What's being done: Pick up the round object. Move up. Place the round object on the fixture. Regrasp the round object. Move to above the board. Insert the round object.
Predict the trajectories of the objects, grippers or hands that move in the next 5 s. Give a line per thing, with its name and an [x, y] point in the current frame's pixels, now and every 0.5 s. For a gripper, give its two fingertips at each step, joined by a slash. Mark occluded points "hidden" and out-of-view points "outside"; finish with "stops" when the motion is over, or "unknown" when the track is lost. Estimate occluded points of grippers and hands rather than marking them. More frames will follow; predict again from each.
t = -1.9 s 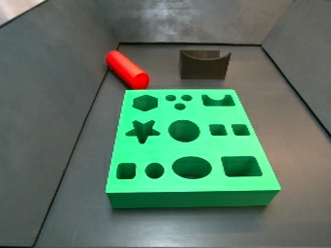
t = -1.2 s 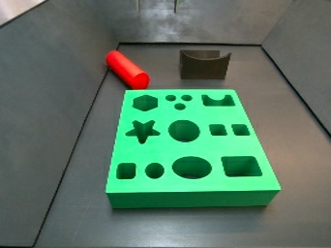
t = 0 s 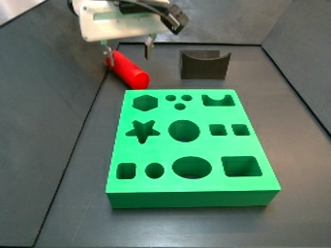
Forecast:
red cylinder: [128, 70] [128, 70] [130, 70] [130, 69] [130, 68] [129, 58] [128, 40] [126, 18] [128, 1] [142, 1] [160, 1]
gripper: [146, 61]/[116, 66] [145, 72]/[116, 77] [137, 75]/[124, 78] [138, 76]/[125, 78] [139, 76]/[125, 79] [137, 63]/[123, 66] [136, 46]/[122, 48] [134, 25]/[118, 27] [138, 9]/[122, 11] [154, 9]/[138, 10] [170, 10]/[155, 11]

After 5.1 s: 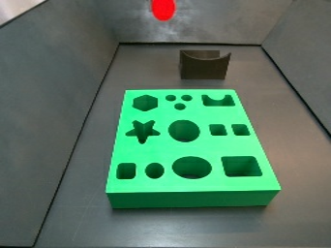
red cylinder: [163, 2] [179, 0] [191, 0] [200, 0] [209, 5] [207, 25] [207, 39] [206, 48] stops
gripper: [172, 10]/[157, 11] [187, 7]/[171, 9] [198, 6]/[182, 7] [210, 6]/[193, 7] [218, 10]/[202, 11] [215, 37]/[200, 37] [214, 56]/[200, 55] [221, 56]/[194, 55] [228, 39]/[195, 38] [233, 14]/[198, 14] outside

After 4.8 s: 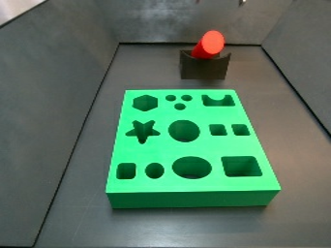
red cylinder: [206, 50] [206, 50] [206, 50] [206, 50] [206, 50] [206, 50] [206, 50] [206, 50] [206, 50] [206, 49] [207, 28]
gripper: [242, 4]/[203, 1] outside outside outside outside outside outside [235, 5]/[197, 3] [229, 33]/[195, 34] [219, 54]/[200, 54] [217, 32]/[201, 33]

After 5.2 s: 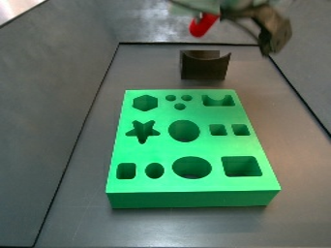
red cylinder: [208, 15] [206, 0] hidden hidden hidden hidden [162, 0] [186, 42] [194, 64] [193, 82] [192, 99]
gripper: [217, 19]/[201, 21] outside outside outside outside outside outside [211, 18]/[176, 15] [213, 56]/[182, 53] [207, 78]/[178, 75] [210, 86]/[182, 84]

